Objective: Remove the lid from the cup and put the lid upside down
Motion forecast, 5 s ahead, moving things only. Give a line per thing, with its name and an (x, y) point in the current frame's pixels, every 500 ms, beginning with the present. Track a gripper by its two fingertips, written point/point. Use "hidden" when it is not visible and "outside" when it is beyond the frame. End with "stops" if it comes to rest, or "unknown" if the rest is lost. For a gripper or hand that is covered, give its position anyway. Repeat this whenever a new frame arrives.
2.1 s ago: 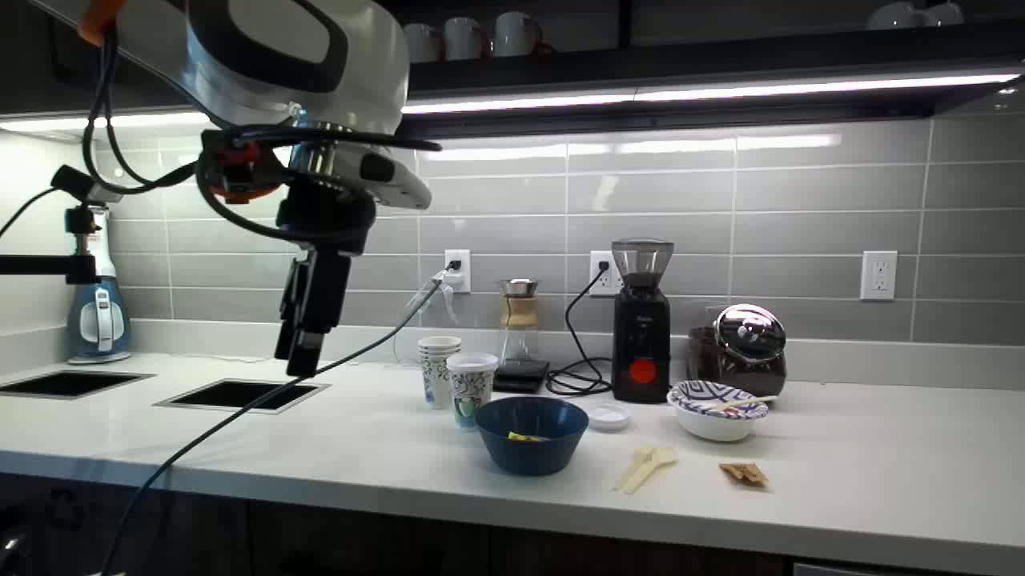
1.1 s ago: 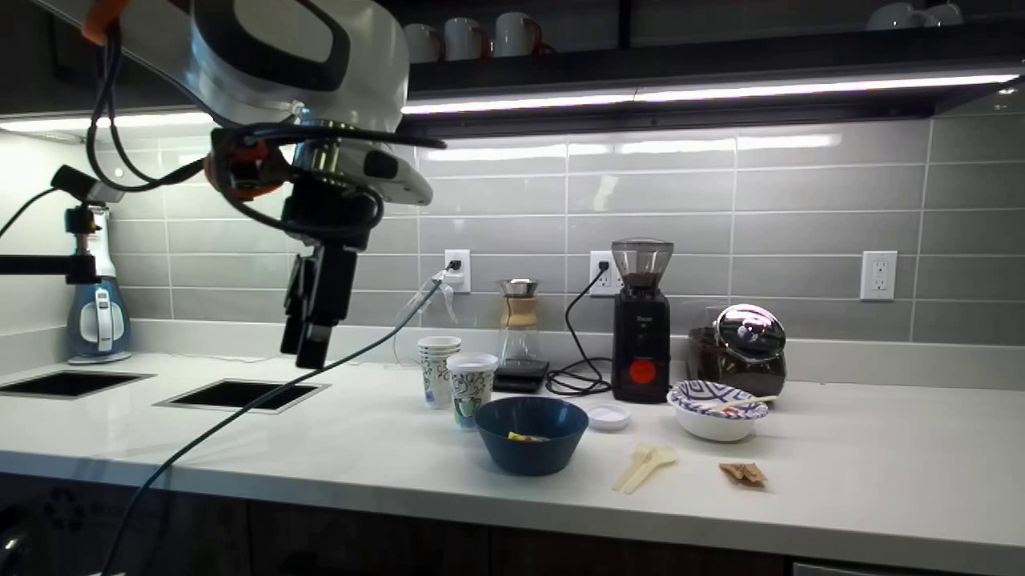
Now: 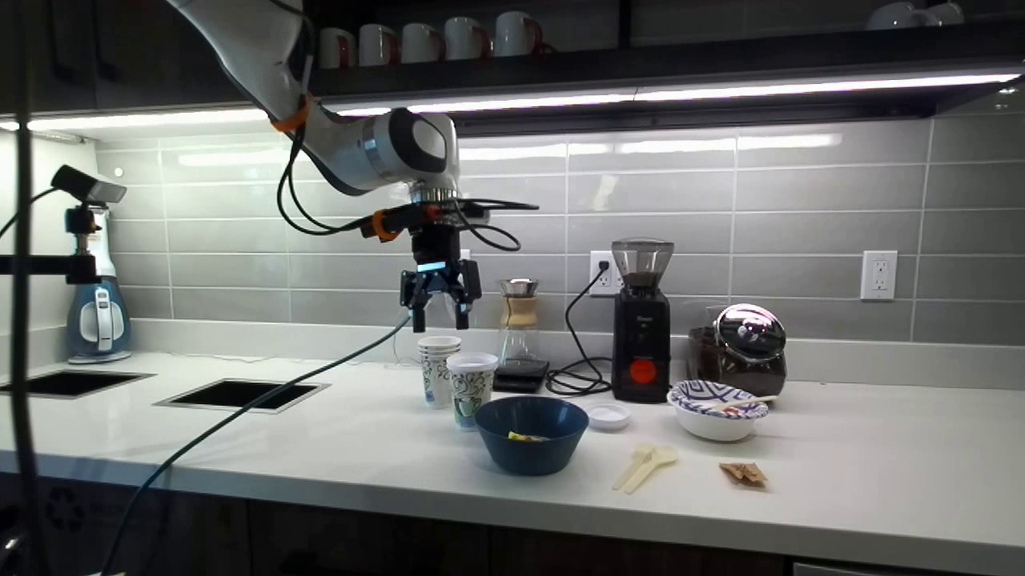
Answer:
gripper: (461, 328)/(421, 332) (463, 331)/(423, 334) (462, 348)/(420, 350) (461, 353)/(430, 356) (461, 350)/(441, 353) (459, 354)/(448, 356) (457, 358)/(449, 358) stops

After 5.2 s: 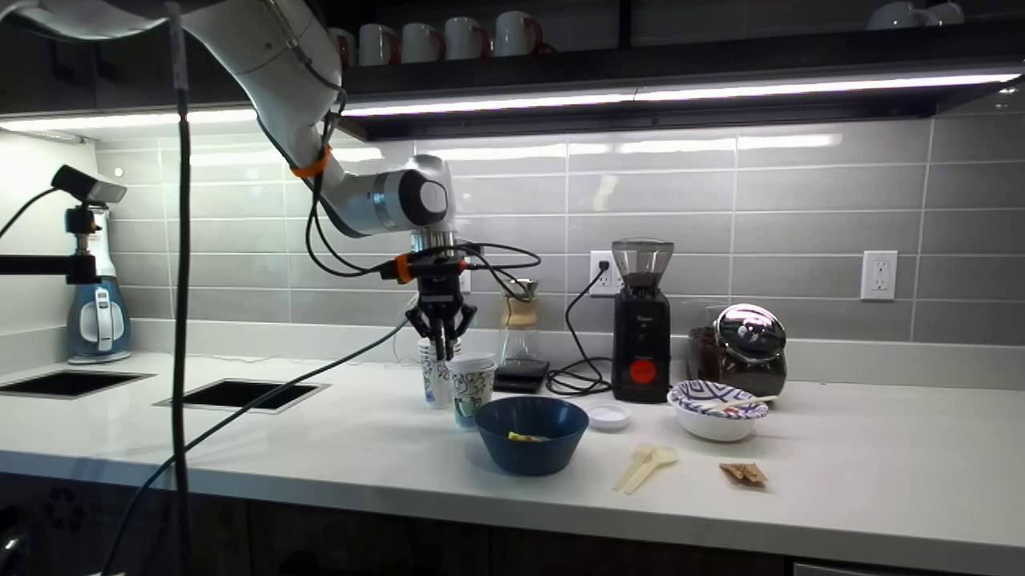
white plastic cup lid: (471, 362) (470, 362) (467, 360) (454, 347) (424, 343) (397, 348) (397, 354) (399, 360) (400, 358) (399, 349) hidden
gripper: (450, 359)/(442, 359) (449, 360)/(446, 360) (445, 358)/(445, 358) (433, 338)/(433, 338) (407, 332)/(407, 332) (371, 331)/(371, 331) (386, 333)/(386, 332) (389, 336)/(389, 335) (394, 333)/(394, 332) (393, 324)/(393, 324) (379, 317)/(379, 317)

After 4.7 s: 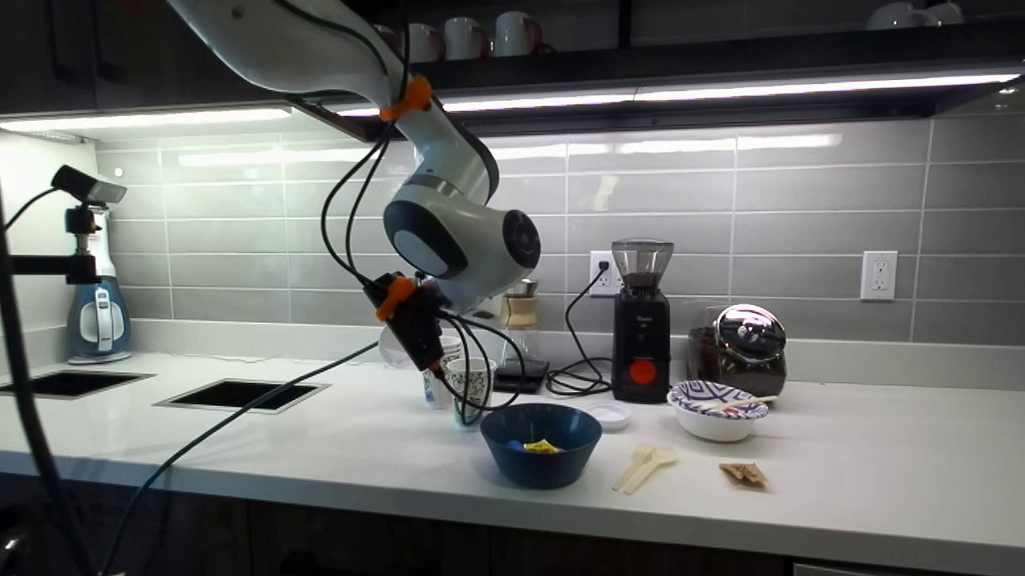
white plastic cup lid: (399, 347) hidden hidden hidden hidden hidden hidden hidden hidden (431, 435) (431, 435)
gripper: (391, 322)/(390, 321) (373, 318)/(373, 318) (365, 341)/(365, 340) (372, 346)/(372, 346) (385, 356)/(385, 356) (409, 388)/(409, 388) (421, 401)/(421, 401) (426, 406)/(426, 405) (428, 406)/(428, 406) (433, 417)/(433, 417) (433, 417)/(433, 417)

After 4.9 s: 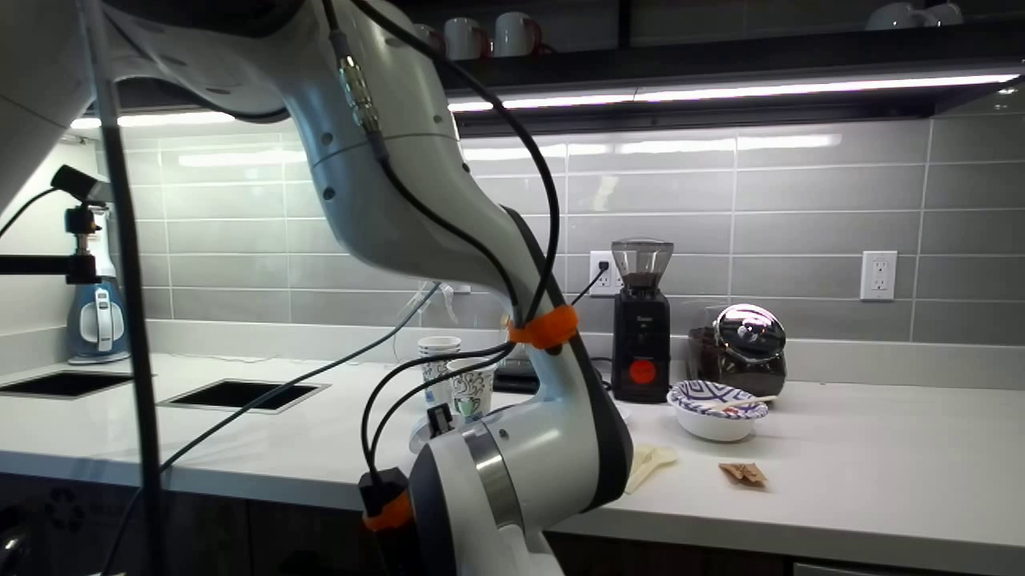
gripper: (433, 417)/(433, 417) (433, 417)/(433, 417) (434, 424)/(431, 412) (442, 439)/(432, 400) (450, 441)/(439, 389) (464, 442)/(459, 387) (470, 447)/(467, 390) (474, 452)/(473, 397) (470, 458)/(471, 406) (444, 470)/(449, 424) (435, 479)/(437, 437)

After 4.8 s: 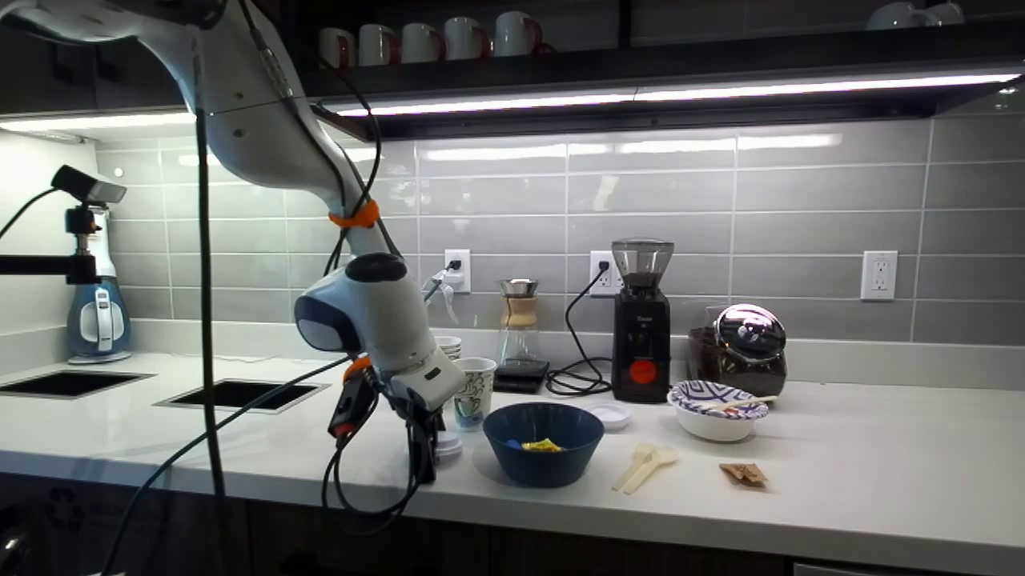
white plastic cup lid: (437, 446) (431, 450) (425, 454) (415, 453) (416, 440) (432, 416) (425, 414) (422, 420) stops
gripper: (435, 477)/(439, 433) (434, 481)/(434, 441) (427, 486)/(423, 453) (411, 486)/(399, 464) (432, 465)/(408, 448) (451, 437)/(420, 421) (446, 435)/(413, 417) stops

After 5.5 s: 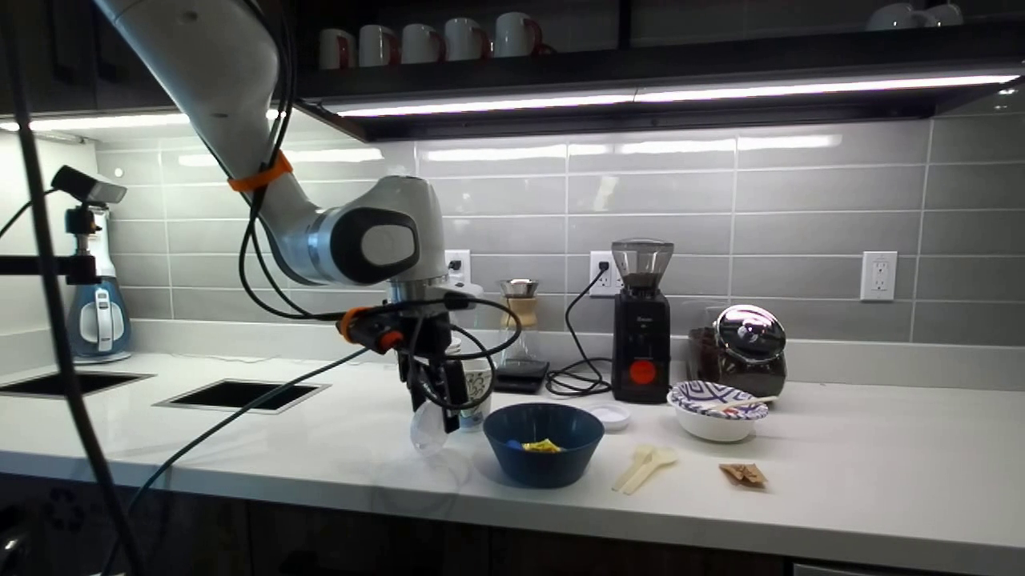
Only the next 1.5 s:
white plastic cup lid: (428, 429) (435, 433) (466, 454) (466, 454)
gripper: (451, 429)/(421, 411) (459, 432)/(431, 414) (470, 436)/(440, 417) (436, 412)/(410, 394)

